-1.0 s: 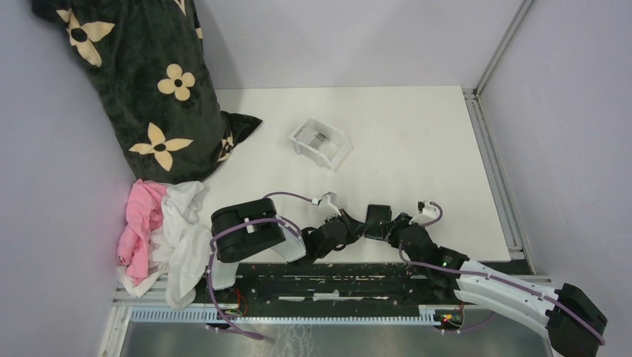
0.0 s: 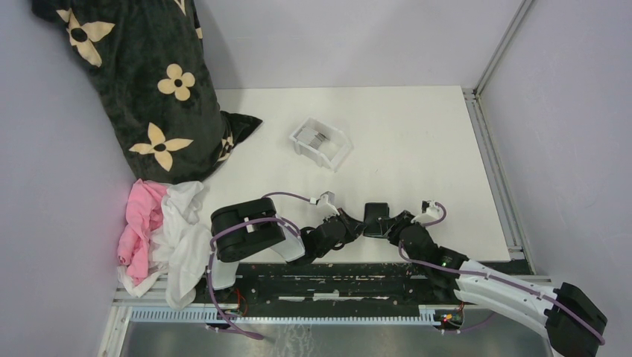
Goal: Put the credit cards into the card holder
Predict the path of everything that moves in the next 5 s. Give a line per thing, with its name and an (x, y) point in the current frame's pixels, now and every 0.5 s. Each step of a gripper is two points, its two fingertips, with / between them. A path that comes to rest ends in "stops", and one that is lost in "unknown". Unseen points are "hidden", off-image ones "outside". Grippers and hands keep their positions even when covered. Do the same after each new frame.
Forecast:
robot's right gripper: (380, 221)/(388, 224) (379, 221)/(387, 224) (379, 220)/(387, 224) (377, 219)/(389, 222) (383, 216)/(397, 218) (370, 213)/(385, 211) (378, 217)/(389, 216) (379, 219)/(386, 218) (381, 217)/(382, 217) stops

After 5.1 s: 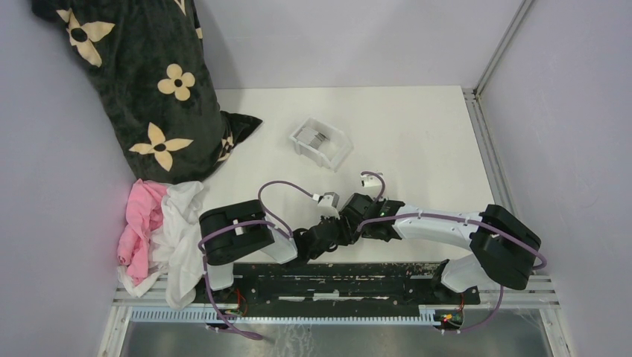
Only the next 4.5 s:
robot's left gripper: (357, 226)/(364, 227) (359, 227)/(366, 227) (361, 227)/(366, 227) (362, 227)/(366, 227) (362, 226)/(366, 227) (362, 226)/(366, 227) (362, 226)/(366, 227) (363, 226)/(366, 226) (358, 224)/(366, 225) (314, 183)/(332, 182)
robot's right gripper: (379, 217)/(379, 217) (379, 217)/(379, 217) (378, 217)/(378, 217) (378, 217)/(378, 217) (378, 217)/(378, 217) (377, 216)/(377, 216) (376, 217)/(376, 217) (375, 216)/(375, 216) (366, 213)/(377, 212) (386, 182)/(415, 183)

